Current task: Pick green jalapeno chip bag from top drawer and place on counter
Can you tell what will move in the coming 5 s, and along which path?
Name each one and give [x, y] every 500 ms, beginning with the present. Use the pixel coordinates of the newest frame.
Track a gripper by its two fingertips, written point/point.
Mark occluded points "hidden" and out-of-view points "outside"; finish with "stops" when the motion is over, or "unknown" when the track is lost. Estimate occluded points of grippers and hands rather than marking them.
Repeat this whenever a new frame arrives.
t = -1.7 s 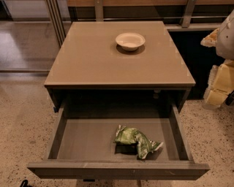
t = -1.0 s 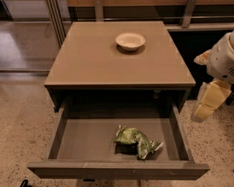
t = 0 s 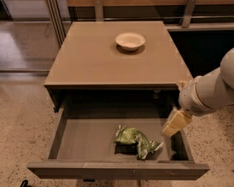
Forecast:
robot gripper: [164, 134]/[177, 84] [162, 135]/[178, 85] [152, 140]/[168, 95] [139, 144]/[156, 106] [132, 145]/[151, 108] [126, 150]/[147, 112] [124, 154]/[144, 117] [125, 155]/[142, 124] [128, 149]/[136, 132] [129, 145]/[133, 138] [128, 143]/[132, 137]

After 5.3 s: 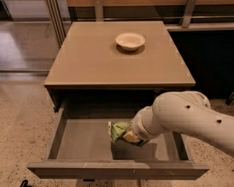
green jalapeno chip bag: [129, 132] [121, 118] [118, 114] [125, 101] [133, 82] [138, 70] [144, 62] [150, 57] [152, 55] [153, 57] [154, 59]
robot gripper: [124, 137]/[127, 131] [116, 125]/[119, 118] [113, 121]/[116, 114] [120, 107]/[123, 100] [128, 87]/[131, 80] [131, 74]/[134, 68] [136, 66]/[139, 60] [140, 61]/[142, 55] [142, 58]/[145, 52] [143, 60]/[146, 54] [143, 62]/[146, 56]

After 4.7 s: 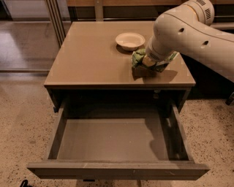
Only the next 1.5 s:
robot gripper: [143, 62]/[146, 57] [143, 61]/[146, 56] [141, 67]/[149, 51] [139, 73]/[152, 47]

